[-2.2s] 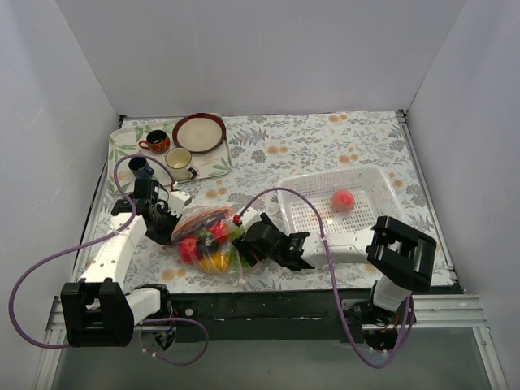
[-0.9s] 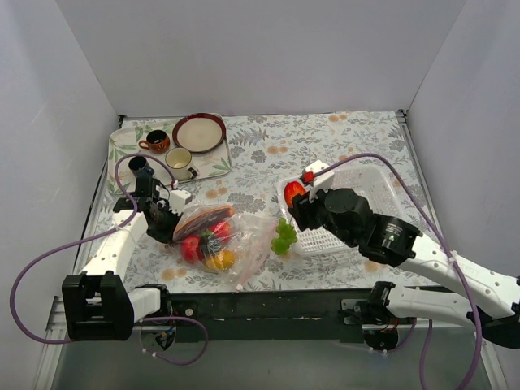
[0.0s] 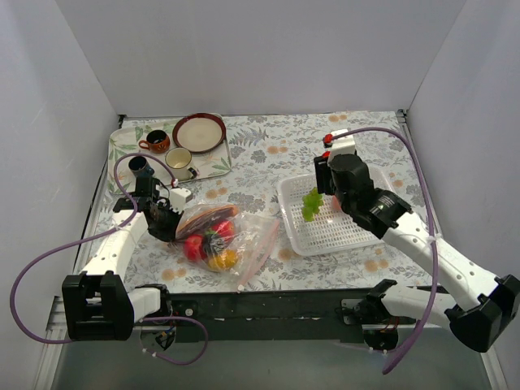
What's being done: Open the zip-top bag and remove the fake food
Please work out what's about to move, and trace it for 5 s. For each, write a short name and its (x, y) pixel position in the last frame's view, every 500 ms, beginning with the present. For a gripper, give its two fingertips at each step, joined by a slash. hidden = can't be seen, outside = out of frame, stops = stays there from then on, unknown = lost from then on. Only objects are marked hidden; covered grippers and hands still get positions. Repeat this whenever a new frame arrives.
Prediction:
clear zip-top bag: (227, 244) (228, 244) (224, 229) (227, 234) (223, 238) (219, 239) (217, 239) (216, 238) (217, 236) stops
green grape bunch: (311, 204) (327, 213) (326, 218) hidden (327, 216) (332, 215) stops
orange-red mango: (329, 165) (349, 214) (351, 214) (360, 212) (365, 213) (368, 210) stops
dark purple round fruit: (214, 243) (216, 243) (218, 232) (248, 242) (252, 246) (251, 247) (249, 245) (246, 242) hidden hidden (281, 232)
red round fruit: (223, 230) (224, 230) (225, 219) (233, 226) (230, 235) (229, 244) (226, 246) (223, 245) stops
red round fruit: (195, 248) (197, 247) (199, 220) (211, 240) (206, 247) (204, 250) (201, 251) (200, 250) (200, 250) (199, 249) (198, 246)
yellow-orange citrus fruit: (223, 258) (226, 258) (235, 242) (268, 235) (270, 236) (263, 236) hidden hidden (253, 223) stops
maroon meat slab with orange rind: (206, 222) (208, 222) (208, 203) (209, 220) (208, 224) (207, 227) (206, 228) (206, 227) stops
robot's left gripper: (174, 238)/(175, 239) (176, 236)/(177, 237) (185, 196)/(186, 197) (184, 223)/(185, 223) (177, 232)/(178, 232) (173, 238)/(174, 239) (173, 238)/(174, 239) (173, 238)/(174, 239) (174, 238)/(175, 239) (177, 238)/(178, 239) (173, 232)/(174, 232)
robot's right gripper: (321, 173)/(339, 168) (338, 205)/(365, 204) (338, 205)/(367, 205) (295, 230)/(306, 223) (266, 261)/(281, 244) (262, 260)/(281, 240) (256, 253)/(269, 237) (255, 253)/(272, 233) (241, 258)/(256, 236) (239, 257)/(248, 242) (257, 250)/(269, 234)

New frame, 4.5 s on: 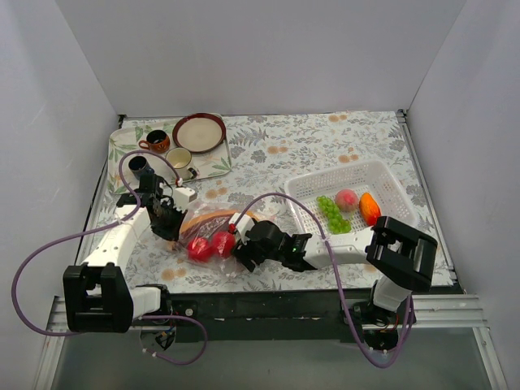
clear zip-top bag: (218, 236) (220, 236) (225, 230) (229, 232) (226, 233) (221, 232) (218, 231) (215, 228) (217, 229) (218, 230) (215, 210)
dark purple round fruit: hidden (281, 232) (325, 205) (314, 221) (309, 208) stops
red round fruit: (223, 244) (223, 241) (231, 233) (242, 233) (240, 238) (240, 238) (238, 238) (232, 235) (229, 233) (228, 232) (234, 223)
red round fruit: (199, 249) (198, 246) (205, 231) (217, 236) (214, 241) (214, 241) (212, 240) (207, 238) (205, 241) (204, 241) (211, 219)
yellow-orange citrus fruit: (252, 223) (250, 225) (253, 226) (263, 224) (262, 227) (260, 227) (256, 226) (250, 220) (247, 215) (246, 214) (248, 208)
maroon meat slab with orange rind: (207, 226) (206, 224) (209, 214) (214, 219) (214, 220) (214, 220) (212, 220) (209, 218) (208, 218) (207, 219) (206, 197)
robot's left gripper: (177, 238)/(178, 239) (173, 232)/(174, 233) (179, 205)/(180, 206) (182, 219)/(183, 220) (179, 221)/(180, 222) (178, 221)/(180, 222) (178, 221)/(179, 222) (178, 222)/(179, 223) (179, 230)/(180, 231) (178, 232)/(179, 233) (185, 186)/(186, 187)
robot's right gripper: (238, 258)/(249, 241) (255, 251)/(266, 235) (320, 205)/(341, 201) (313, 214)/(331, 208) (276, 243)/(276, 243) (267, 254)/(269, 252) (257, 250)/(276, 231) (243, 245)/(262, 226) (247, 233)/(249, 231) (253, 230)/(254, 229) (259, 240)/(265, 235)

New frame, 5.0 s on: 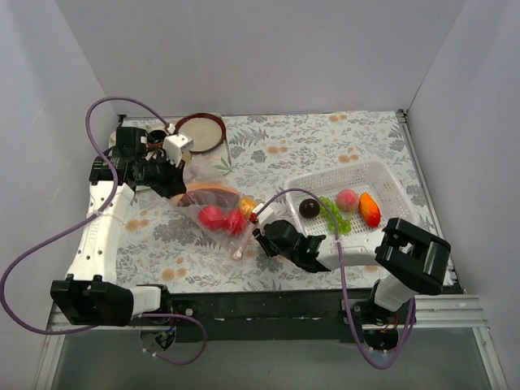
clear zip-top bag: (214, 209) (220, 226) (222, 230) (220, 232) (218, 236) (221, 240) (227, 242) (227, 242) (225, 242) (221, 239) (217, 236)
red round fruit: (234, 222) (242, 226) (242, 231) (237, 234) (234, 236) (254, 243) (311, 197) (323, 220) (320, 230) stops
red round fruit: (211, 217) (220, 237) (219, 241) (218, 246) (215, 252) (211, 250) stops
yellow-orange citrus fruit: (248, 208) (252, 210) (255, 214) (255, 214) (254, 218) (255, 230) (255, 234) (255, 234) (257, 233) (256, 231) (251, 225)
maroon meat slab with orange rind: (206, 196) (209, 217) (213, 220) (211, 223) (204, 230) (214, 226) (212, 225) stops
robot's left gripper: (186, 189)/(187, 190) (185, 230)/(186, 231) (196, 231)/(197, 232) (208, 240)/(209, 240) (205, 244)/(206, 245) (198, 239)/(199, 240) (194, 236)/(195, 237) stops
robot's right gripper: (259, 240)/(265, 235) (253, 244)/(268, 231) (241, 251)/(257, 231) (233, 250)/(249, 230) (232, 251)/(243, 234) (253, 259)/(264, 240) (300, 207)/(321, 198) (309, 204)/(335, 195) (275, 236)/(275, 236) (257, 259)/(266, 247) (243, 249)/(262, 230)

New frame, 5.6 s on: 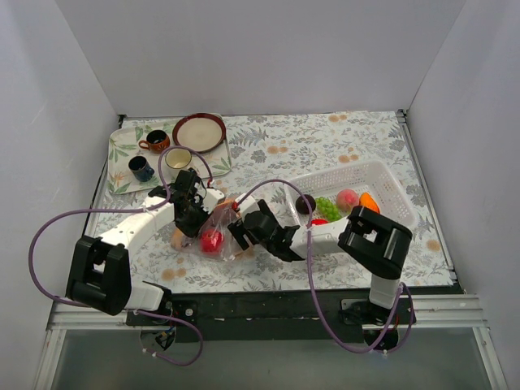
clear zip-top bag: (213, 228) (215, 227) (217, 225) (229, 202) (220, 226) (218, 226) (216, 230) (214, 232) (212, 234) (215, 235) (218, 230)
red round fruit: (211, 241) (213, 240) (215, 238) (231, 216) (224, 233) (223, 234) (219, 236) (219, 237) (217, 241) stops
yellow-orange citrus fruit: (243, 212) (240, 215) (241, 214) (253, 216) (249, 218) (249, 218) (248, 219) (253, 220) (258, 230) (272, 222) (322, 205)
maroon meat slab with orange rind: (203, 222) (202, 222) (204, 220) (224, 193) (212, 218) (210, 219) (205, 220) stops
robot's left gripper: (196, 235)/(197, 236) (195, 236)/(196, 237) (196, 231)/(196, 232) (211, 187)/(212, 188) (190, 219)/(202, 228) (212, 190)/(227, 201) (227, 206)/(236, 212) (238, 215)/(245, 221) (238, 224)/(244, 230) (234, 223)/(239, 228) (237, 185)/(256, 200)
robot's right gripper: (239, 233)/(258, 217) (246, 229)/(249, 227) (252, 235)/(257, 230) (250, 238)/(258, 230) (251, 236)/(259, 229) (251, 236)/(259, 229) (250, 237)/(269, 222) (245, 239)/(264, 223) (245, 238)/(262, 224) (258, 232)/(271, 219) (313, 195)/(341, 192)

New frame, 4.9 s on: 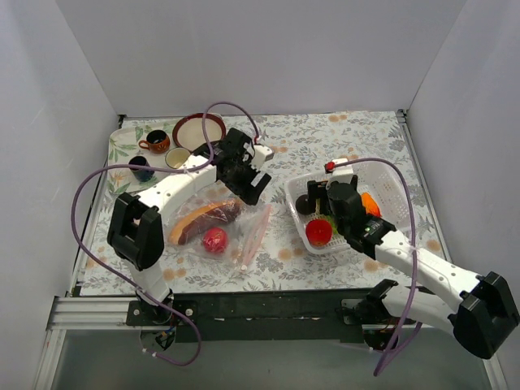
clear zip-top bag: (218, 230) (218, 230) (218, 230) (218, 230) (221, 224) (223, 221) (222, 217) (215, 215) (211, 221) (216, 223) (215, 230)
red round fruit: (318, 232) (321, 236) (321, 236) hidden hidden hidden hidden (330, 234) hidden hidden (330, 234)
red round fruit: (214, 241) (214, 241) (214, 241) (214, 241) (216, 236) (226, 233) (235, 231) (235, 228) (229, 232) (235, 232) (226, 246)
yellow-orange citrus fruit: (323, 203) (320, 214) (320, 214) (320, 214) (320, 214) (322, 214) (327, 213) stops
maroon meat slab with orange rind: (206, 221) (206, 221) (206, 221) (206, 221) (211, 217) (217, 214) (221, 213) (218, 213) (214, 218) (219, 217) (218, 228)
robot's left gripper: (239, 189)/(256, 204) (177, 198)/(199, 208) (177, 206)/(198, 215) (169, 211)/(191, 219) (189, 214)/(190, 215) (197, 203)/(198, 203) (202, 193)/(203, 193) (191, 230)/(192, 230) (182, 232)/(183, 232) (190, 225)/(191, 226) (194, 226)/(195, 227)
robot's right gripper: (310, 194)/(335, 190) (292, 203)/(319, 193) (274, 223)/(297, 208) (272, 228)/(294, 213) (271, 230)/(293, 215) (264, 236)/(283, 221) (267, 241)/(285, 227) (268, 245)/(285, 231) (265, 236)/(280, 223) (253, 225)/(267, 212) (235, 250)/(248, 229)

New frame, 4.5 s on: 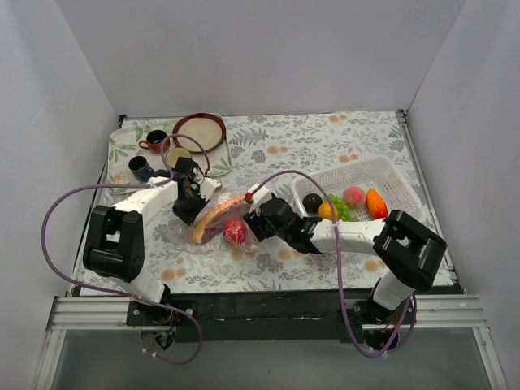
clear zip-top bag: (216, 223) (215, 231) (213, 235) (211, 234) (210, 238) (211, 246) (213, 245) (218, 245) (223, 245) (231, 244) (229, 243)
red round fruit: (236, 232) (225, 247) (226, 251) (227, 248) (228, 249) (233, 254) (237, 256) (249, 259) (264, 246) (296, 203) hidden
maroon meat slab with orange rind: (219, 217) (218, 228) (218, 231) (221, 228) (221, 229) (222, 236) (227, 232) (232, 231) (234, 233) stops
robot's left gripper: (191, 224)/(192, 225) (194, 226)/(195, 227) (195, 235)/(196, 236) (185, 212)/(201, 222) (197, 227)/(207, 235) (211, 255)/(215, 260) (217, 253)/(222, 258) (224, 255)/(227, 259) (215, 252)/(219, 255) (226, 234)/(232, 240) (232, 224)/(237, 227)
robot's right gripper: (252, 226)/(266, 213) (235, 252)/(247, 231) (237, 257)/(251, 236) (246, 249)/(261, 233) (247, 252)/(261, 237) (248, 259)/(261, 242) (237, 271)/(245, 247) (233, 268)/(242, 244) (248, 263)/(257, 242) (301, 190)/(323, 184) (315, 195)/(343, 190)

